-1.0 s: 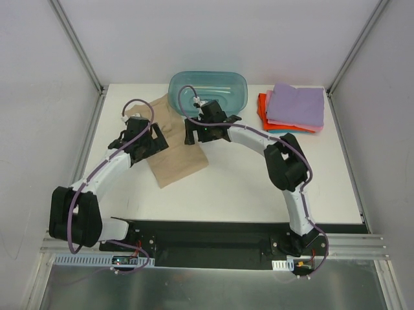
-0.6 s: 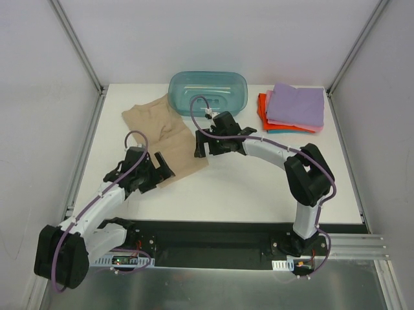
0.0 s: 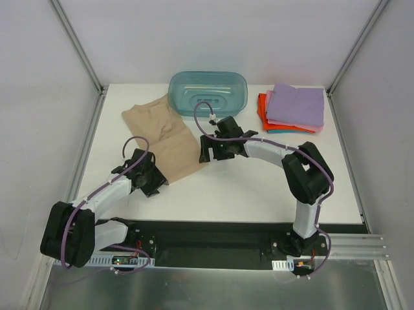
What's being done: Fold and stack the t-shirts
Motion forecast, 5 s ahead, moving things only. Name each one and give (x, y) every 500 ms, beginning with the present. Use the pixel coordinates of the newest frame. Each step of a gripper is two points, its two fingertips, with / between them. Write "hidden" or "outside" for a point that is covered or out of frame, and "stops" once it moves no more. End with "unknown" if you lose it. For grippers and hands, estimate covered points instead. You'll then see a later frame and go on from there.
tan t-shirt: (166, 139) (164, 139) (166, 143) (181, 160) (199, 173) (196, 164) (194, 163) (192, 158) (189, 156) (189, 156) (196, 168)
robot's left gripper: (158, 191)/(166, 183) (153, 187)/(158, 182) (160, 183)/(160, 183) (181, 205)/(182, 205) (196, 210)/(196, 210) (185, 188)/(186, 187) (165, 166)/(165, 165) (156, 151)/(157, 151) (147, 144)/(167, 133) (163, 157)/(181, 148) (170, 171)/(187, 162)
robot's right gripper: (200, 161)/(217, 159) (201, 164)/(214, 162) (200, 165)/(201, 165) (223, 185)/(224, 185) (242, 191)/(242, 191) (231, 156)/(232, 156) (214, 137)/(214, 137) (207, 130)/(207, 130) (200, 125)/(217, 123) (190, 146)/(206, 145) (200, 174)/(216, 173)

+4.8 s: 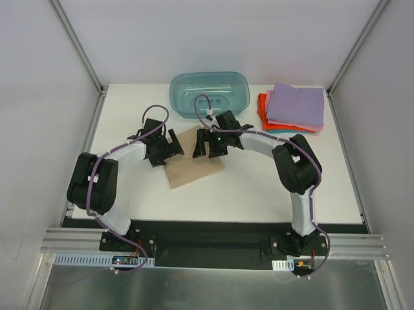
tan t-shirt: (191, 156) (203, 185) (203, 185) (204, 185) (204, 181) (225, 155) (256, 124) (264, 97) (275, 80) (288, 91) (296, 95)
robot's left gripper: (166, 163)/(183, 154) (172, 183)/(191, 175) (150, 178)/(171, 169) (147, 183)/(168, 174) (146, 183)/(167, 174) (143, 184)/(165, 175) (140, 182)/(162, 172) (141, 179)/(162, 170) (141, 175)/(163, 166) (144, 175)/(166, 166) (147, 171)/(168, 163)
robot's right gripper: (194, 158)/(209, 157) (218, 176)/(237, 173) (227, 174)/(248, 171) (217, 182)/(235, 177) (215, 177)/(215, 177) (239, 138)/(239, 138) (267, 107)/(267, 107) (279, 84)/(280, 83) (289, 68)/(289, 68) (311, 88)/(311, 88) (309, 93)/(328, 100)

